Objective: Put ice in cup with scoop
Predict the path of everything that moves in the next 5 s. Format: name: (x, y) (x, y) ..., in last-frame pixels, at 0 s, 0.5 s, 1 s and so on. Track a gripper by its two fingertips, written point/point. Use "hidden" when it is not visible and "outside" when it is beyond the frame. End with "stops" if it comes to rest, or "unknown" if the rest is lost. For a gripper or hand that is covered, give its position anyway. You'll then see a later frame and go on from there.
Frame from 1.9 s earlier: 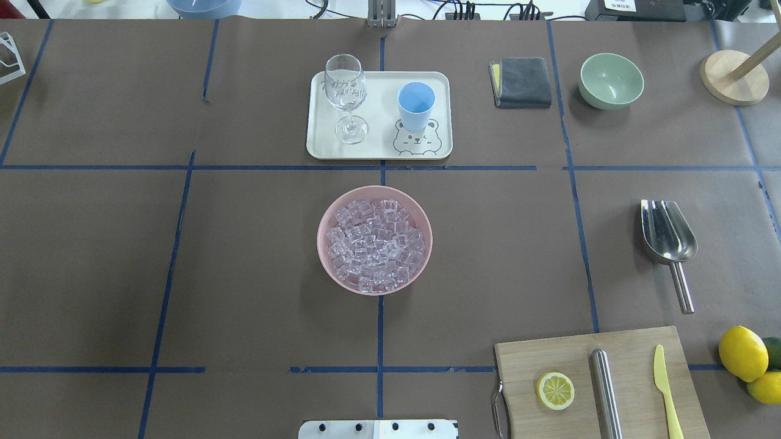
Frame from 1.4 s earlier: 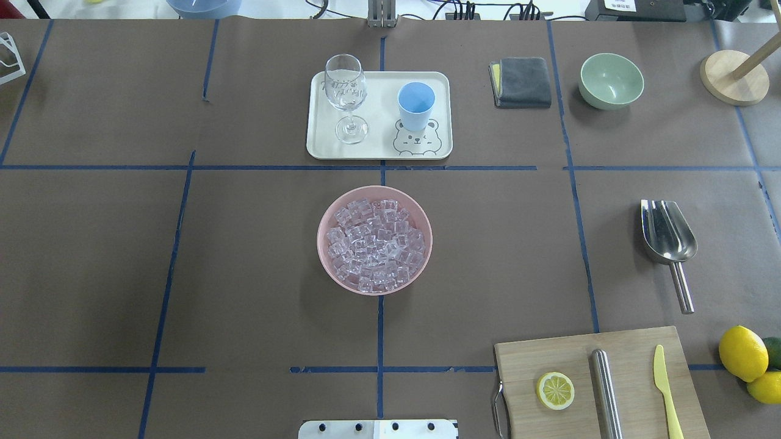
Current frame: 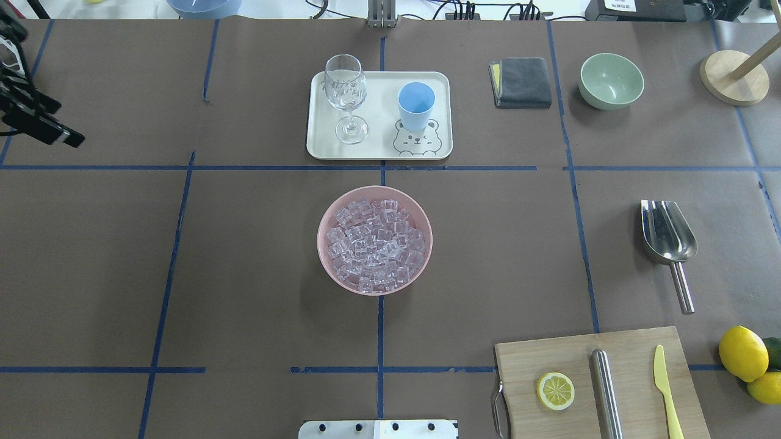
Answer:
metal ice scoop: (670, 243) (670, 243) (670, 243) (670, 243) (670, 243) (670, 243) (670, 243) (670, 242) (668, 226) (652, 172) (630, 148)
robot's left gripper: (60, 110)/(81, 140) (169, 151)/(174, 192) (238, 193)/(234, 236) (260, 202)/(254, 247) (261, 202)/(255, 247) (261, 202)/(256, 246) (260, 202)/(255, 246) (262, 201)/(257, 246) (263, 201)/(258, 245) (265, 199)/(260, 244) (267, 196)/(263, 240)
robot's right gripper: outside (749, 147)/outside (707, 162)/(754, 167) (681, 214)/(728, 220) (657, 259)/(705, 265) (653, 274)/(701, 278) (653, 281)/(693, 284) (665, 285)/(678, 287) (660, 268)/(670, 269) (640, 218)/(650, 219) (633, 203)/(643, 201)

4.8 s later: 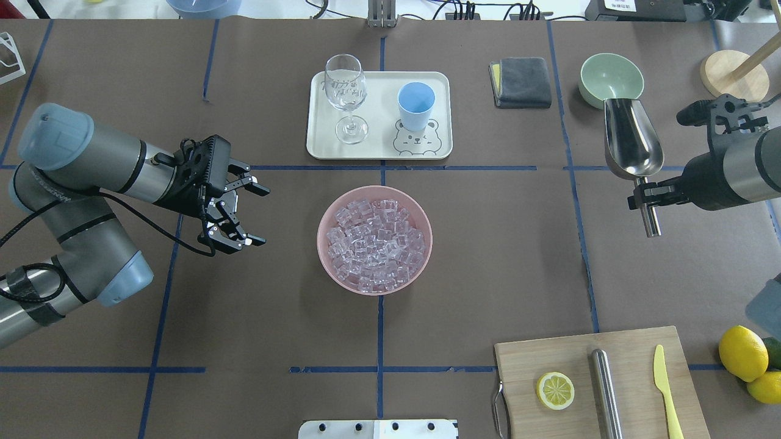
metal ice scoop: (635, 150) (621, 143) (603, 147) (584, 151) (573, 169) (566, 192) (552, 203) (519, 216) (483, 217) (461, 218) (448, 219)
robot's left gripper: (267, 197)/(262, 241) (267, 195)/(263, 240) (266, 198)/(262, 242) (269, 204)/(265, 247) (284, 214)/(282, 258) (300, 226)/(298, 270) (307, 228)/(305, 271) stops
robot's right gripper: (630, 205)/(640, 204) (635, 197)/(645, 192) (637, 179)/(645, 171) (630, 176)/(635, 165) (640, 181)/(643, 169) (633, 202)/(635, 189) (613, 216)/(614, 202) (577, 222)/(578, 208) (541, 215)/(541, 202) (501, 211)/(501, 198) (496, 212)/(495, 200)

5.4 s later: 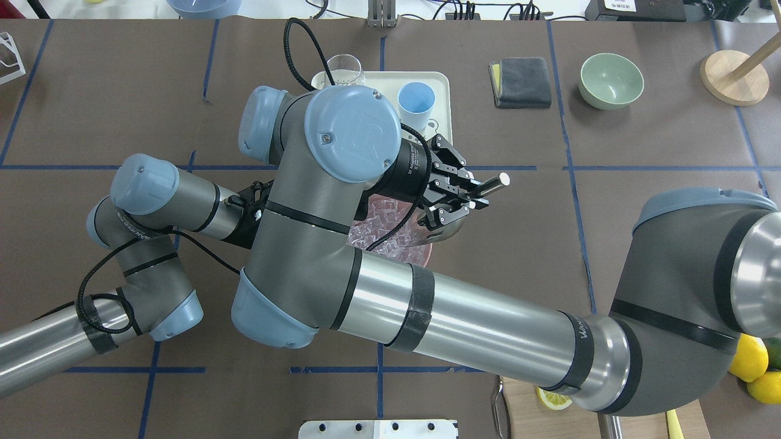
metal ice scoop: (444, 218) (442, 219) (434, 230) (431, 235) (429, 238) (427, 240) (425, 242) (424, 244) (423, 239) (416, 231) (407, 222)
pink bowl of ice: (375, 240) (375, 240) (375, 240) (375, 240) (375, 240) (377, 240) (378, 239) (391, 238) (391, 236) (388, 236) (384, 237)
robot's right gripper: (485, 205)/(484, 192) (482, 204)/(481, 192) (476, 213)/(474, 201) (471, 217)/(469, 205) (471, 219)/(469, 207) (467, 223)/(465, 211) (469, 228)/(466, 217) (480, 236)/(478, 225) (484, 235)/(483, 224) (472, 233)/(471, 223) (466, 231)/(465, 221)

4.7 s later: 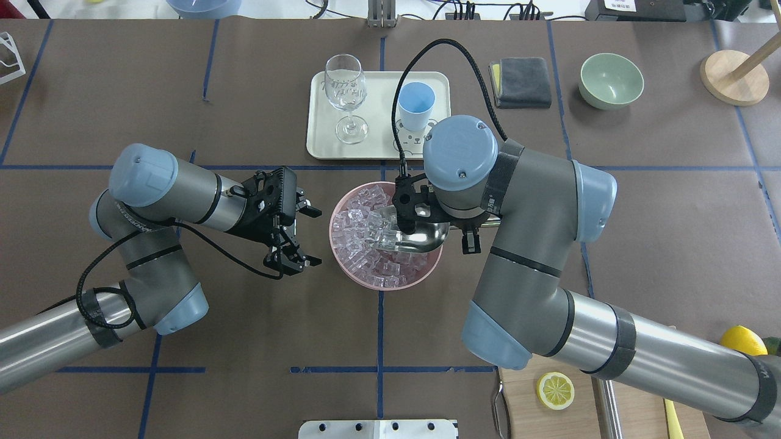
metal ice scoop: (412, 228) (403, 219) (394, 209) (403, 185) (430, 145) (457, 106) (476, 85) (487, 85) (468, 85) (453, 83) hidden
robot's left gripper: (317, 218)/(316, 261) (316, 215)/(315, 259) (311, 215)/(311, 258) (308, 216)/(308, 259) (273, 191)/(276, 232) (184, 135)/(195, 175) (90, 87)/(114, 121) (7, 69)/(42, 100) outside/(18, 96) outside/(7, 89) outside/(7, 87)
robot's right gripper: (470, 232)/(469, 222) (464, 231)/(463, 221) (449, 226)/(448, 215) (438, 216)/(438, 205) (452, 184)/(453, 174) (498, 140)/(501, 130) (520, 125)/(526, 116) (521, 129)/(528, 121) (494, 126)/(503, 120) (479, 130)/(487, 124) (476, 132)/(485, 126)

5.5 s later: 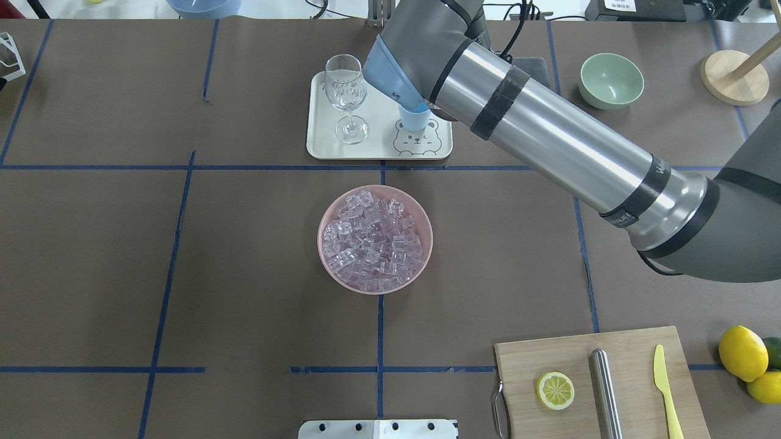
metal ice scoop: hidden hidden hidden hidden hidden hidden hidden hidden (702, 154) (689, 186) (677, 219)
robot's right gripper: (478, 132)/(488, 126) (480, 133)/(490, 127) (482, 134)/(493, 128) (481, 133)/(491, 127) (483, 134)/(493, 128) (515, 139)/(525, 133) (603, 133)/(614, 127) (684, 166)/(696, 160) (712, 208)/(725, 205) (694, 254)/(706, 253) (681, 285)/(692, 284)

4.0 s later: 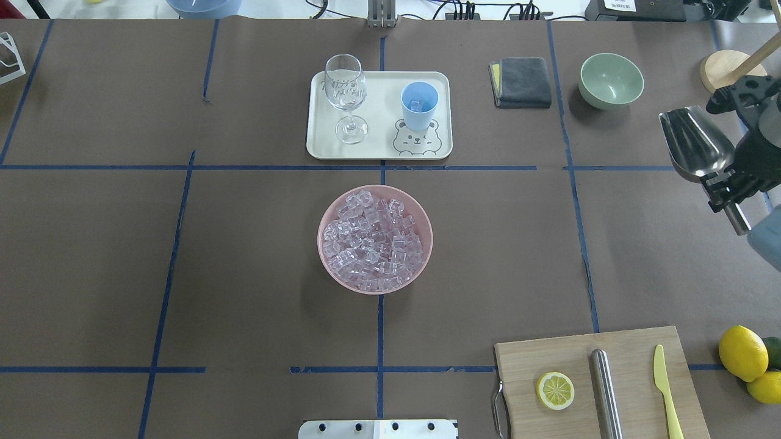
metal ice scoop: (702, 154) (689, 186) (677, 219) (667, 244) stops
robot's right gripper: (712, 208)/(725, 205) (694, 255)/(706, 253) (681, 285)/(692, 284) (677, 291)/(688, 290) (668, 290)/(692, 288) (653, 271)/(700, 265) (672, 197)/(718, 192) (717, 157)/(765, 150) (777, 152)/outside outside outside

